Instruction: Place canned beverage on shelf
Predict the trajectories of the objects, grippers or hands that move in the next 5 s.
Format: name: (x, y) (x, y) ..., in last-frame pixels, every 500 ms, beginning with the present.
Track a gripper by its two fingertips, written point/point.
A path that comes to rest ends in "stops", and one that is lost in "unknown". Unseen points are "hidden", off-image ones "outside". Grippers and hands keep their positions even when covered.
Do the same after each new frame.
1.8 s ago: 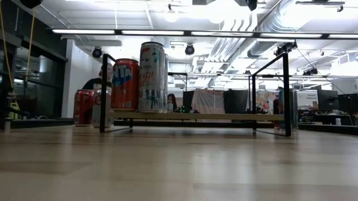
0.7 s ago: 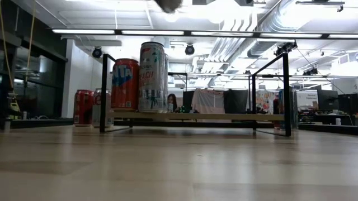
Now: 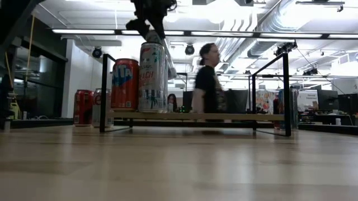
tall silver can: (161, 55) (162, 67) hidden hidden hidden hidden hidden hidden hidden hidden hidden
robot's left gripper: (151, 43)/(158, 39) (152, 55)/(159, 50) (152, 57)/(160, 54) (145, 67)/(153, 64) (149, 68)/(158, 64) (152, 67)/(163, 62) (151, 32)/(161, 25) (116, 22)/(118, 20) (92, 79)/(92, 79) (110, 83)/(110, 83) (120, 86)/(120, 86)

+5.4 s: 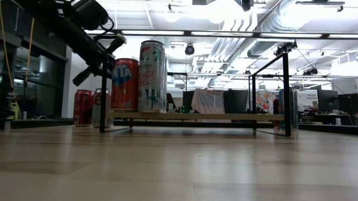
robot's left gripper: (124, 83)/(124, 83) (128, 79)/(128, 79) (123, 79)/(123, 79) (127, 51)/(127, 51) outside outside outside outside outside outside outside
robot's right gripper: outside outside outside outside outside outside outside outside outside/(215, 11) (264, 45)/(288, 46) (273, 81)/(299, 81)

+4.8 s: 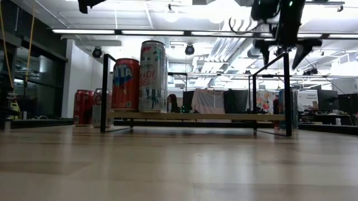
blue Red Bull can: (288, 109) (289, 109) (289, 109) (281, 83) (266, 40) (207, 38) (195, 75) (193, 83) stops
robot's right gripper: (267, 70)/(292, 70) (277, 89)/(303, 90) (280, 98)/(301, 98) (282, 94)/(298, 93) (258, 36)/(271, 38) (201, 25)/(210, 32) (186, 63)/(194, 68) (183, 69)/(193, 75) (178, 57)/(187, 65) (200, 39)/(202, 44) (223, 63)/(223, 63)

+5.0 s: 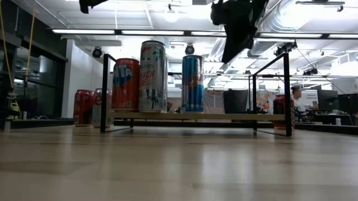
blue Red Bull can: (192, 84) (192, 84) (188, 84) (182, 85) (177, 85) stops
robot's left gripper: outside outside (112, 5)/(112, 5) (113, 8)/(113, 8) (114, 7)/(114, 7) (114, 8)/(114, 8) (115, 3)/(115, 3) (115, 3)/(115, 3) outside (117, 0)/outside outside
robot's right gripper: (223, 63)/(223, 63) (220, 67)/(220, 67) (204, 79)/(204, 79) (193, 73)/(193, 73) (188, 68)/(188, 68) (200, 70)/(200, 70) (217, 24)/(217, 24) (210, 8)/(210, 8) outside stops

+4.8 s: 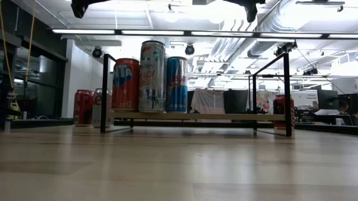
robot's left gripper: outside outside (18, 7)/outside outside outside outside outside outside outside outside outside
robot's right gripper: outside (218, 3)/(218, 3) (220, 13)/(220, 13) (226, 27)/(226, 27) (226, 29)/(226, 29) (226, 29)/(226, 29) (226, 30)/(226, 30) (226, 30)/(226, 30) (228, 33)/(228, 33) stops

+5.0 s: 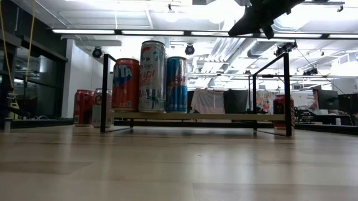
blue Red Bull can: hidden hidden hidden (159, 4) (177, 13) (184, 17) (185, 18) (201, 21) (202, 37) (197, 56) (195, 62)
robot's left gripper: outside outside outside (163, 6)/outside (176, 18)/(180, 9) (176, 16)/(180, 6) (177, 16)/(181, 6) (171, 10)/outside outside outside outside
robot's right gripper: (229, 35)/(229, 35) (229, 35)/(229, 35) (221, 15)/(221, 16) outside outside/(204, 5) (181, 16)/(187, 27) (179, 18)/(184, 25) (191, 22)/(195, 26) (214, 27)/(219, 34) (190, 54)/(196, 60) (184, 68)/(191, 72)

